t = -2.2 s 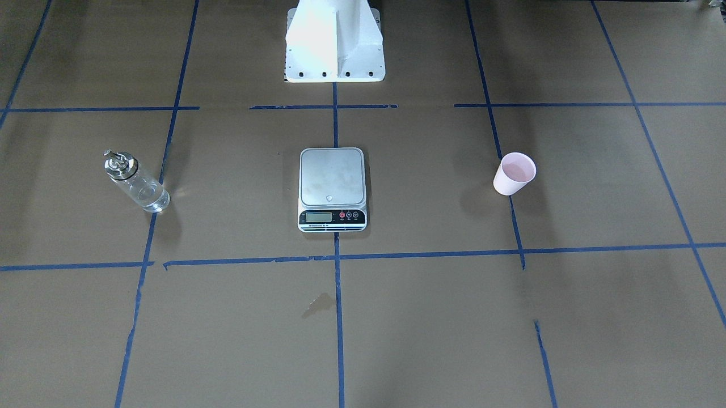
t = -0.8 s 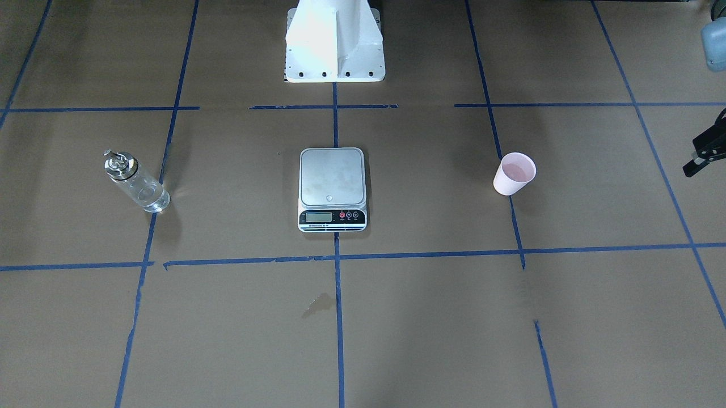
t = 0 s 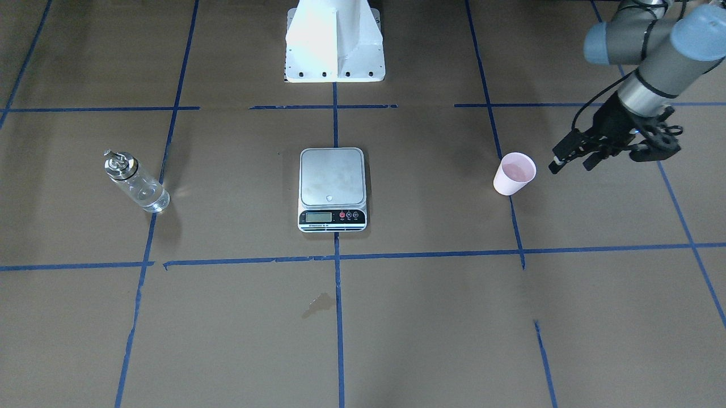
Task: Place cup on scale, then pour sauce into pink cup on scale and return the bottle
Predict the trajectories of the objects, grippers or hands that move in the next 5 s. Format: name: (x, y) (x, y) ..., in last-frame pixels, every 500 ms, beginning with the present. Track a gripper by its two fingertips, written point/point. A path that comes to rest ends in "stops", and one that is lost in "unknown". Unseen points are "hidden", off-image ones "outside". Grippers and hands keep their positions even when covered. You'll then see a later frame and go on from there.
pink cup: (514, 173) (514, 173) (514, 173) (510, 171) (505, 169) (482, 167) (384, 162) (336, 166) stops
robot's left gripper: (585, 169)/(553, 171) (554, 167)/(525, 172) (545, 165)/(515, 170) (536, 168)/(514, 171) (526, 165)/(525, 165) (498, 165)/(497, 165) (392, 153)/(391, 154) (341, 160)/(340, 160) (346, 163)/(344, 164) (354, 150)/(334, 159) (371, 124)/(330, 135)

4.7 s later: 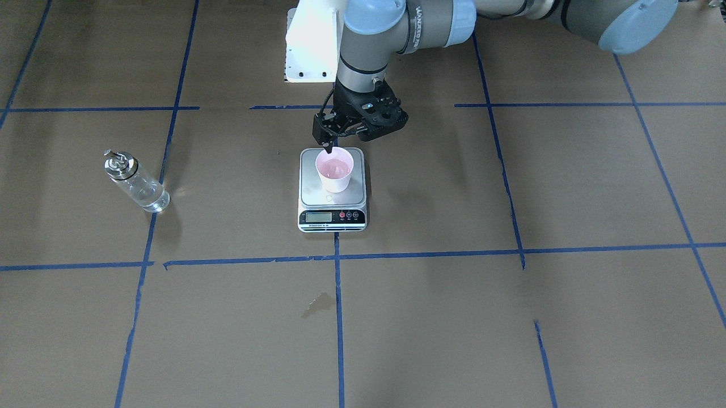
robot's left gripper: (360, 137)/(327, 149) (384, 127)/(342, 138) (455, 145)/(409, 153) (556, 173)/(504, 174) (694, 195)/(632, 185) outside/(713, 198) outside/(718, 199) stops
robot's right gripper: outside outside (35, 88)/outside (107, 107)/(61, 109) (140, 133)/(93, 135) (153, 160)/(108, 163) (162, 175)/(118, 177) (162, 181)/(117, 183) (166, 185)/(122, 186) stops

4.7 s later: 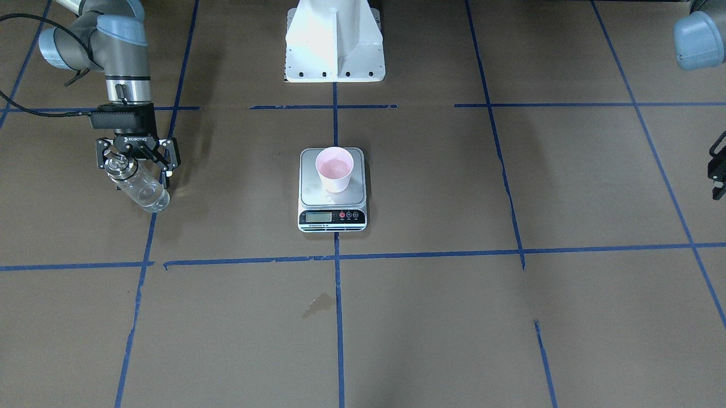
clear glass bottle with metal spout: (138, 182) (141, 178) (146, 172) (172, 154) (181, 158) (188, 163) (202, 164) (241, 149) (248, 162) (250, 169) (252, 177)
robot's left gripper: outside/(718, 198) outside/(718, 198) outside/(720, 196) outside outside outside outside outside stops
robot's right gripper: (166, 188)/(123, 189) (160, 192)/(127, 193) (166, 180)/(132, 183) (193, 164)/(157, 171) (209, 164)/(173, 171) (193, 178)/(156, 181) (216, 177)/(188, 177) (245, 161)/(229, 155) (247, 175)/(237, 167) (250, 190)/(246, 178) (245, 188)/(249, 174)

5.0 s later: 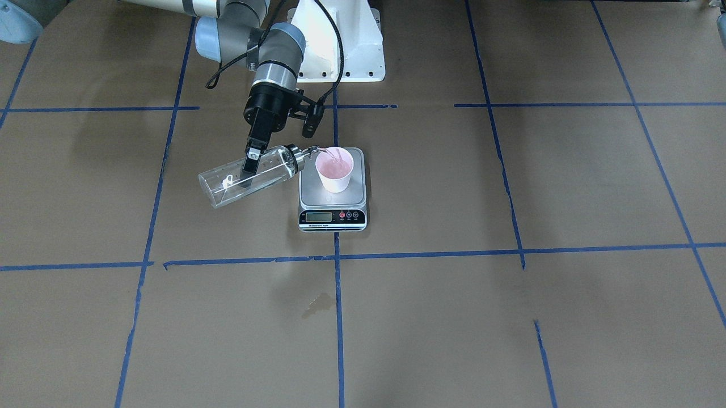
clear glass bottle with metal spout: (252, 177) (251, 176) (250, 176) (260, 174) (265, 171) (233, 149) (168, 159) (152, 170) (142, 182) (133, 191) (134, 191)
robot's right gripper: (245, 188)/(249, 174) (243, 185)/(250, 170) (243, 188)/(246, 173) (256, 189)/(248, 178) (276, 184)/(253, 179) (248, 164)/(215, 163) (187, 172)/(149, 173) (140, 188)/(100, 187) (152, 191)/(116, 189) (157, 202)/(125, 200) (160, 203)/(129, 201)

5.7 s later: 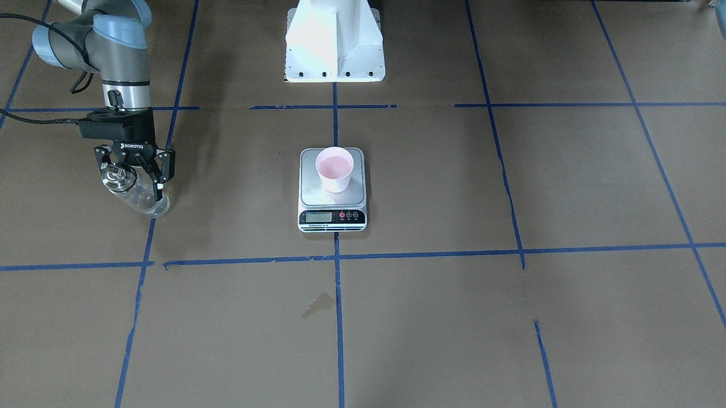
robot's right gripper: (158, 200)/(127, 199) (160, 199)/(130, 197) (157, 198)/(126, 197) (159, 196)/(126, 196) (167, 191)/(123, 191) (174, 175)/(131, 177) (168, 139)/(124, 137) (161, 97)/(115, 92) (111, 81)/(56, 82) (0, 104)/outside outside

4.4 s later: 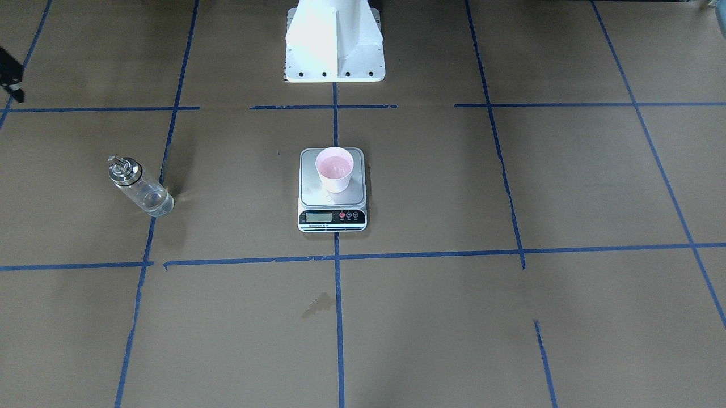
robot's right gripper: (20, 99)/outside outside outside outside outside outside stops

